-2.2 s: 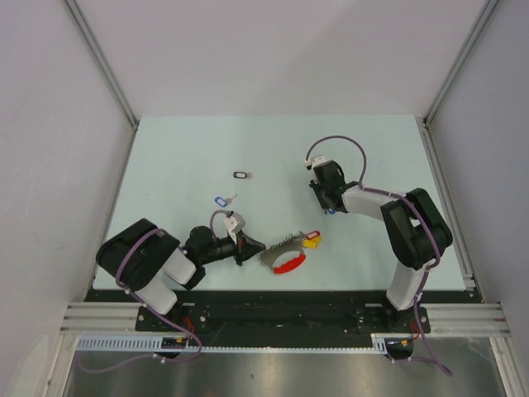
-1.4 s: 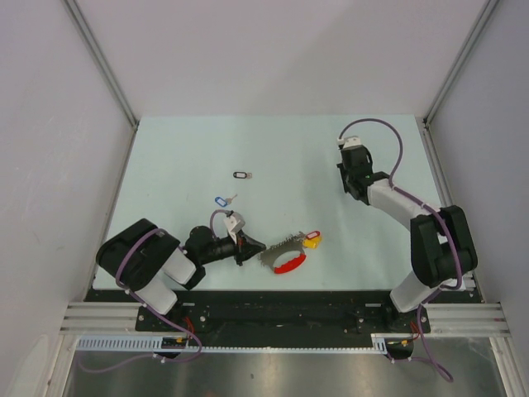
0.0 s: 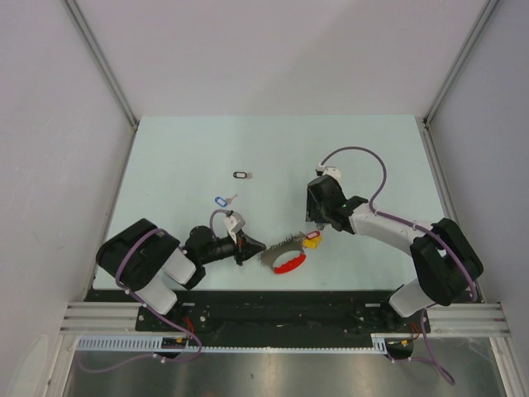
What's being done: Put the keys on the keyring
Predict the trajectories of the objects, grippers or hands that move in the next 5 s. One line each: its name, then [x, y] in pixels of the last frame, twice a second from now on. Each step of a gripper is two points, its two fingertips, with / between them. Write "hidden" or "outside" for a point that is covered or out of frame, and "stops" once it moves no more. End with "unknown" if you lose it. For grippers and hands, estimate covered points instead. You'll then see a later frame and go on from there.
robot's right gripper: [310, 214]/[322, 214] [313, 226]/[325, 226] [300, 219]/[312, 219] [308, 202]/[324, 202] [315, 210]/[331, 210] [312, 211]/[325, 209] [318, 223]/[323, 222] [318, 214]/[320, 213] [316, 218]/[318, 217] stops

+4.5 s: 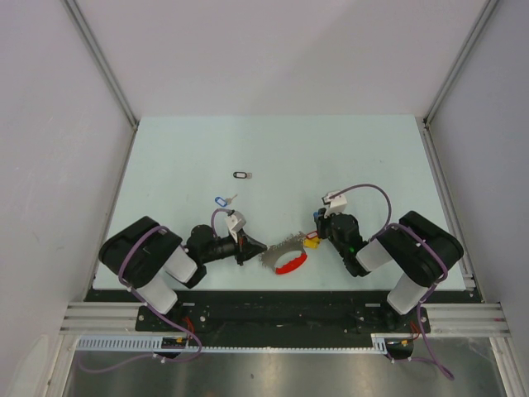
key with blue tag: [317, 217] [317, 217] [317, 217] [309, 218] [318, 224] [331, 226] [324, 219] hidden hidden hidden hidden
robot's right gripper: [315, 216]/[317, 215] [315, 215]/[316, 215] [316, 215]/[316, 215] [311, 212]/[311, 212] [323, 216]/[323, 216] [327, 221]/[327, 221] [315, 215]/[315, 215] [310, 209]/[315, 205] [316, 218]/[321, 214] [317, 217]/[323, 215] [315, 212]/[319, 211]

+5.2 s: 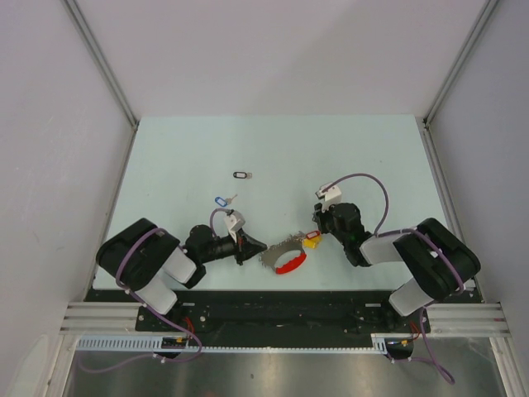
key with blue tag: hidden hidden hidden hidden hidden [306, 219] hidden hidden hidden [295, 257] [295, 257]
robot's right gripper: [315, 212]/[319, 211] [314, 215]/[317, 214] [314, 215]/[317, 214] [315, 213]/[316, 213] [315, 214]/[315, 214] [309, 216]/[309, 216] [299, 233]/[299, 233] [292, 249]/[292, 249] [293, 252]/[293, 252] stops

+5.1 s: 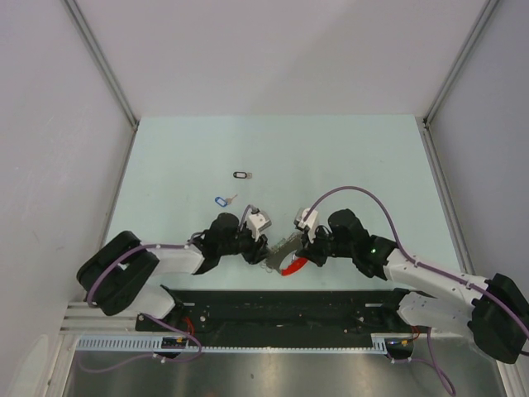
key with blue tag: [295, 257] hidden hidden [343, 219] [332, 213] [329, 211] stops
robot's left gripper: [268, 245]/[273, 254] [250, 218]/[270, 233] [210, 194]/[238, 211] [197, 202]/[226, 217] stops
robot's right gripper: [296, 253]/[296, 253] [312, 232]/[312, 232] [345, 212]/[345, 212] [339, 217]/[339, 217] [321, 210]/[321, 210] [317, 209]/[321, 203] [305, 210]/[313, 202] [274, 241]/[279, 234] [275, 244]/[282, 237] [276, 246]/[283, 240] [267, 255]/[271, 250]

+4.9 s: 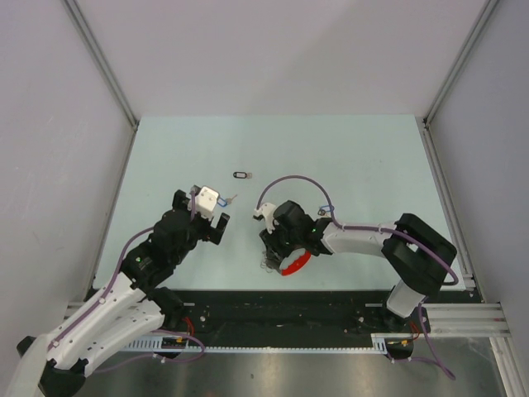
robot's left gripper: [195, 203]/[224, 217] [195, 203]/[224, 217] [197, 203]/[224, 218] [219, 206]/[241, 228] [252, 223]/[263, 248] [269, 235]/[273, 257] [275, 246]/[278, 262] [274, 254]/[277, 268] [277, 253]/[280, 268] [267, 231]/[273, 242] [255, 227]/[263, 240]
robot's right gripper: [268, 255]/[272, 250] [267, 255]/[267, 254] [267, 247]/[267, 247] [272, 242]/[272, 242] [279, 244]/[279, 244] [278, 245]/[278, 245] [279, 243]/[279, 243] [281, 240]/[281, 240] [282, 241]/[282, 241] [281, 242]/[281, 242] [280, 252]/[280, 252]

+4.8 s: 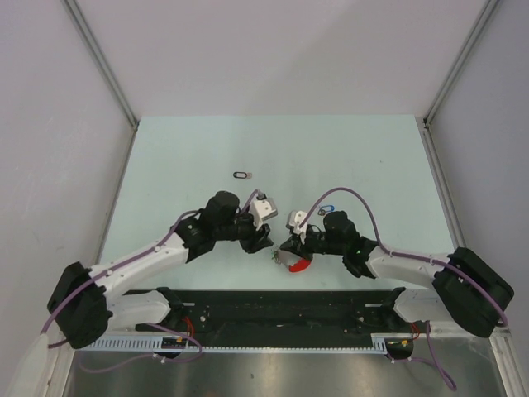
metal keyring holder with red handle: [293, 257] [296, 260] [292, 258] [288, 255] [285, 250] [283, 244] [280, 239] [279, 237] stops
key with green tag: [274, 255] [274, 250] [273, 248] [272, 246] [270, 242] [266, 236] [263, 231] [261, 230] [260, 229] stops
robot's left gripper: [267, 232]/[273, 243] [225, 206]/[245, 224] [217, 204]/[241, 222] [211, 204]/[236, 221] [206, 203]/[233, 219] [203, 202]/[230, 217] stops
robot's right gripper: [280, 246]/[280, 246] [275, 259]/[276, 257] [284, 253]/[288, 246] [292, 257]/[297, 252] [278, 232]/[283, 227] [270, 228]/[275, 223] [262, 238]/[265, 234] [262, 233]/[264, 231] [261, 234]/[263, 232] [264, 222]/[268, 218] [259, 225]/[262, 222]

